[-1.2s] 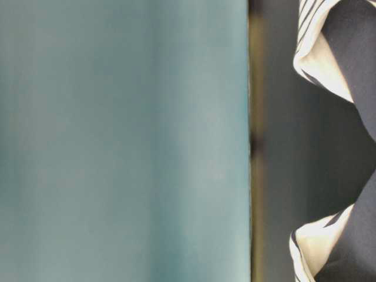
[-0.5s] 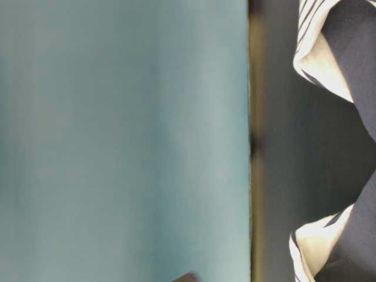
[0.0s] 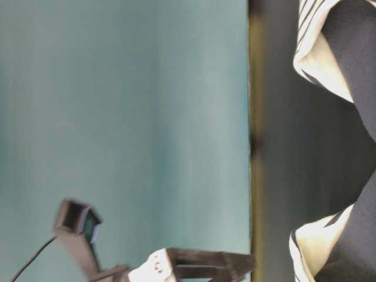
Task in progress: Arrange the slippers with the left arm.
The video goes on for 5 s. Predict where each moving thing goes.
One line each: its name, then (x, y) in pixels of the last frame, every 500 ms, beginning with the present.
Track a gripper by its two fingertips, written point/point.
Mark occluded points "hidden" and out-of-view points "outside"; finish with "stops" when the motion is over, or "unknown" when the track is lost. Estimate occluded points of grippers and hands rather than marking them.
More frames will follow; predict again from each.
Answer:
striped navy slipper: (345, 250) (345, 249) (342, 246) (298, 228) (311, 214) (333, 206) (338, 207) stops
striped navy slipper: (344, 47) (344, 47) (344, 47) (344, 47) (344, 47) (344, 47) (344, 47) (344, 47) (344, 47) (345, 47) (334, 46)
black robot gripper: (254, 259)/(256, 264) (302, 257)/(306, 262) (308, 268)/(312, 274) (254, 220)/(258, 224) (262, 196)/(266, 199) (288, 190)/(292, 194) (294, 191)/(319, 203) (256, 135)/(299, 157) (257, 39)/(308, 62) (299, 6)/(334, 19) (307, 11)/(313, 15)

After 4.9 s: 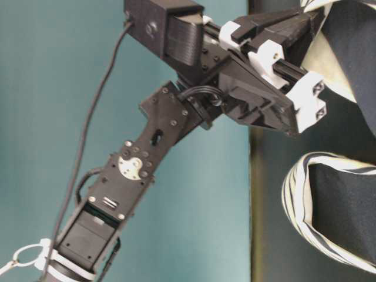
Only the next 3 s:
striped navy slipper: (345, 46) (278, 48) (269, 83) (280, 99) (293, 100) (338, 90) (337, 90)
black robot gripper: (317, 7)/(324, 12) (257, 29)/(261, 32) (251, 82)/(254, 85) (262, 97)/(266, 101) (275, 97)/(279, 100) (298, 88)/(302, 94) (259, 93)/(263, 98)

